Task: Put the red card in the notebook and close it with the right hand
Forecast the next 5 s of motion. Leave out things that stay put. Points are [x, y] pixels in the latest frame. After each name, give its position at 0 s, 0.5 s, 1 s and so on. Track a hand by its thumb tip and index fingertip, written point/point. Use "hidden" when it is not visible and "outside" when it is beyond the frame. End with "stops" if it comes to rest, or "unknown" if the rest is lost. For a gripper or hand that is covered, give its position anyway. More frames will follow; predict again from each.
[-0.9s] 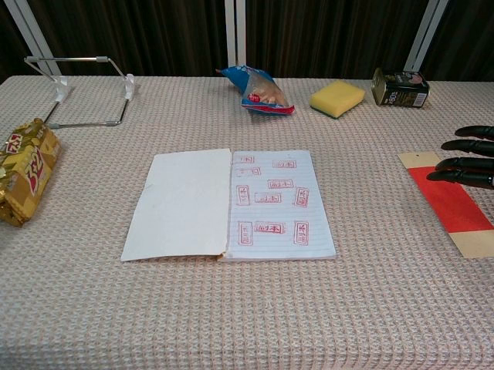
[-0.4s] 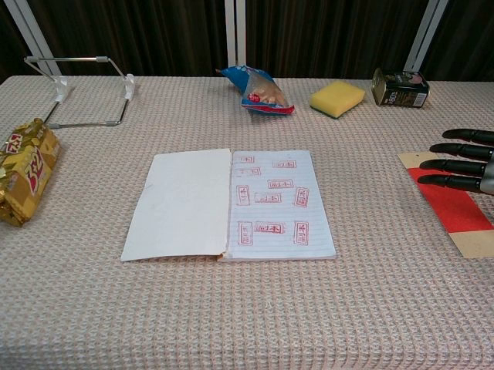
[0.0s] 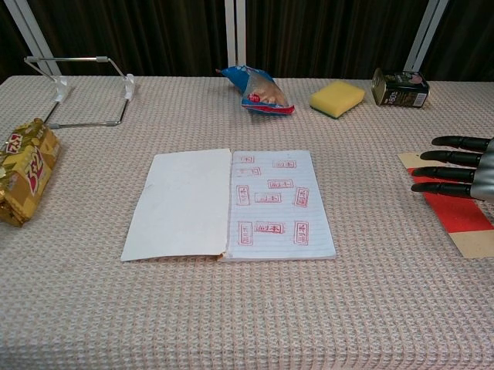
red card with tan ends: [449, 201] [449, 201] [449, 201] [465, 209] [466, 207] [441, 188] [348, 180] [279, 196] [263, 203] [260, 205] [252, 204]
right robot hand: [492, 217]/[411, 188] [492, 220]/[413, 196] [489, 218]/[414, 195] [492, 219]/[429, 199] [492, 213]/[429, 191] [472, 197]/[404, 173] [378, 188]/[316, 169] [305, 198]/[248, 186] [288, 201]/[232, 191] [284, 199]/[207, 180] [273, 198]/[182, 174]

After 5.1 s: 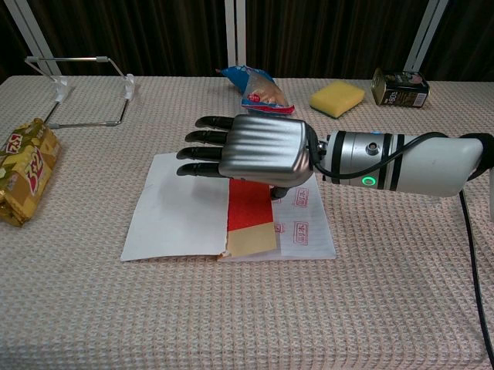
red card with tan ends: [250, 204] [246, 205] [246, 204] [246, 204] [246, 204] [249, 202] [255, 198] [257, 196] [255, 197] [255, 197] hidden
yellow and white notebook: [230, 205] [226, 207] [226, 207] [226, 207] [226, 207] [228, 204] [233, 195] [239, 186] [270, 185] [281, 193] [281, 198]
right robot hand: [271, 197]/[177, 173] [274, 197]/[181, 168] [295, 190]/[210, 150] [225, 241]/[147, 176] [181, 265]/[117, 198] [177, 254]/[122, 202] [193, 235]/[140, 184] [194, 220]/[136, 163] [202, 196]/[140, 131] [277, 186]/[221, 120] [412, 172]/[366, 95]

